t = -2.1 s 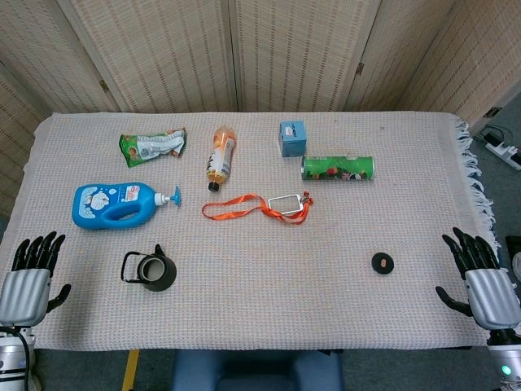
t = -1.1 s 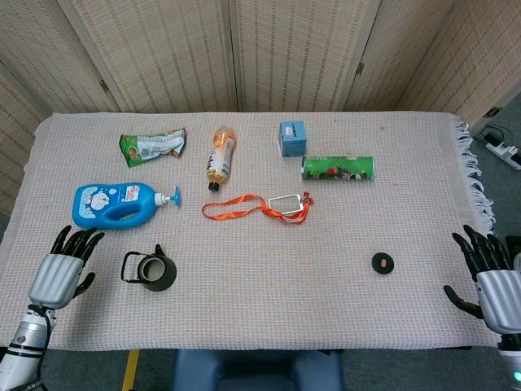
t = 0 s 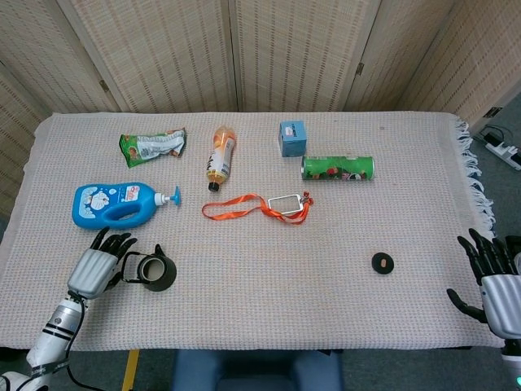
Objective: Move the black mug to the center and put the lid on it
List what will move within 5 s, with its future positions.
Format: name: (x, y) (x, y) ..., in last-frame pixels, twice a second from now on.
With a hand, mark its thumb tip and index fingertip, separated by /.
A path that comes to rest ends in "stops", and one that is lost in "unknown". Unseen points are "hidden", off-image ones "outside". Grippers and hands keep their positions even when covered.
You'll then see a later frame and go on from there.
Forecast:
black mug with spout: (154, 270) (158, 269) (164, 269) (170, 271) (199, 274) (238, 269) (269, 264) (282, 260) stops
left robot hand: (121, 274)/(136, 239) (137, 271)/(149, 248) (151, 271)/(161, 253) (164, 270)/(175, 255) (188, 269)/(199, 252) (232, 264)/(245, 248) (271, 259)/(283, 246) (287, 256)/(299, 243) (282, 254)/(293, 240) (270, 256)/(291, 224) (226, 245)/(242, 209)

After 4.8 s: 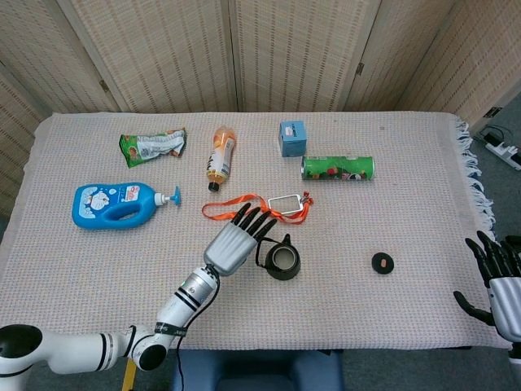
round black lid: (383, 263) (383, 263) (383, 263) (383, 263) (383, 263) (383, 263) (382, 262) (380, 261) (345, 252) (304, 251) (286, 257)
left robot hand: (259, 253)/(276, 220) (176, 233)/(191, 192) (99, 253)/(101, 212) (87, 268)/(87, 226) (82, 270)/(82, 228) (82, 271)/(81, 229) (80, 272)/(80, 230) (78, 272)/(78, 230) (78, 271)/(77, 229) (75, 273)/(74, 230) (74, 273)/(73, 230)
right robot hand: (455, 292)/(466, 239) (446, 289)/(452, 236) (429, 287)/(424, 234) (402, 282)/(388, 235) (390, 280)/(374, 242) (386, 278)/(373, 247) (385, 274)/(373, 247) (382, 273)/(372, 248) (349, 264)/(335, 239) (306, 260)/(291, 239) (292, 264)/(277, 243)

